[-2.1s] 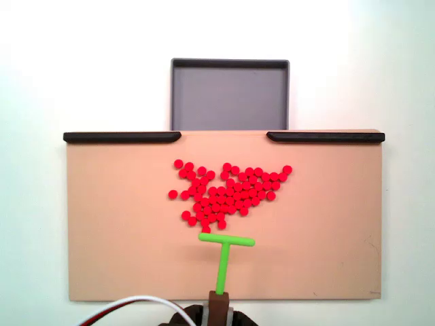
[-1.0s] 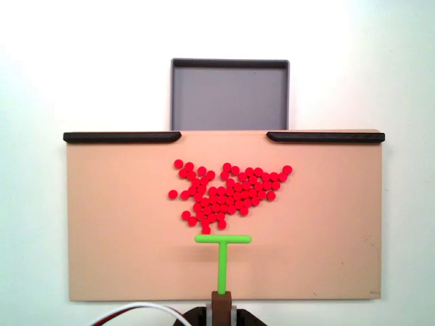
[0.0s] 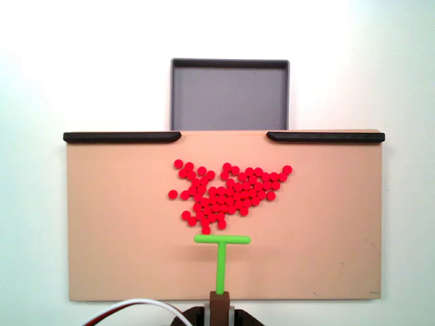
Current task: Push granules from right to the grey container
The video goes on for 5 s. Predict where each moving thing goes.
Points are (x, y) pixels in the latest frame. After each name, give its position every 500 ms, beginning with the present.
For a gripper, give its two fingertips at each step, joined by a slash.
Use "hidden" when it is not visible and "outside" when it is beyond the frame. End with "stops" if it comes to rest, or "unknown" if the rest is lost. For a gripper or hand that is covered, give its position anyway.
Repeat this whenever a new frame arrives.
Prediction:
green T-shaped pusher with brown handle: (220, 279) (218, 279) (215, 278) (231, 285) (255, 288) (284, 290) (317, 268) (344, 246) (347, 224) (343, 206) (337, 198)
black robot gripper: (207, 308)/(232, 309) (207, 309)/(232, 308) (213, 311)/(237, 305) (239, 317)/(260, 304) (272, 319)/(288, 300) (309, 316)/(320, 294) (341, 292)/(351, 269) (365, 270)/(375, 247) (368, 247)/(378, 224) (363, 228)/(374, 204) (357, 218)/(368, 195)

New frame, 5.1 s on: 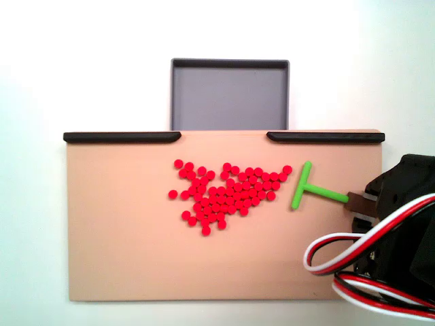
green T-shaped pusher with brown handle: (336, 196) (331, 195) (329, 194) (325, 194) (316, 192) (309, 191) (303, 189) (299, 188) (298, 187) (298, 185) (294, 183)
black robot gripper: (356, 217)/(367, 194) (350, 215)/(362, 192) (348, 214)/(359, 191) (345, 213)/(355, 190) (338, 211)/(347, 188) (331, 209)/(339, 186) (325, 207)/(333, 184) (321, 206)/(329, 183) (320, 206)/(328, 182) (318, 205)/(327, 182) (315, 204)/(324, 181)

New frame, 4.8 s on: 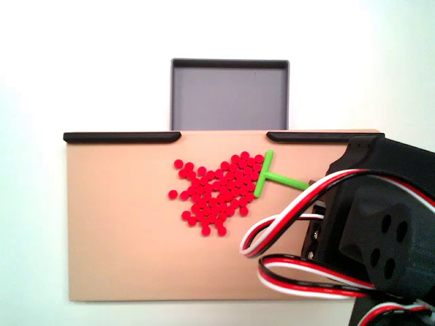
green T-shaped pusher with brown handle: (297, 184) (291, 181) (288, 178) (284, 177) (280, 175) (275, 173) (275, 177) (300, 169) (241, 211) (222, 235) (211, 250)
black robot gripper: (317, 204)/(327, 181) (310, 203)/(320, 179) (306, 201)/(317, 178) (302, 200)/(313, 177) (296, 197)/(308, 175) (290, 195)/(302, 173) (292, 198)/(302, 175) (316, 199)/(335, 177) (234, 242)/(261, 238) (211, 265)/(238, 263) (197, 278)/(224, 278)

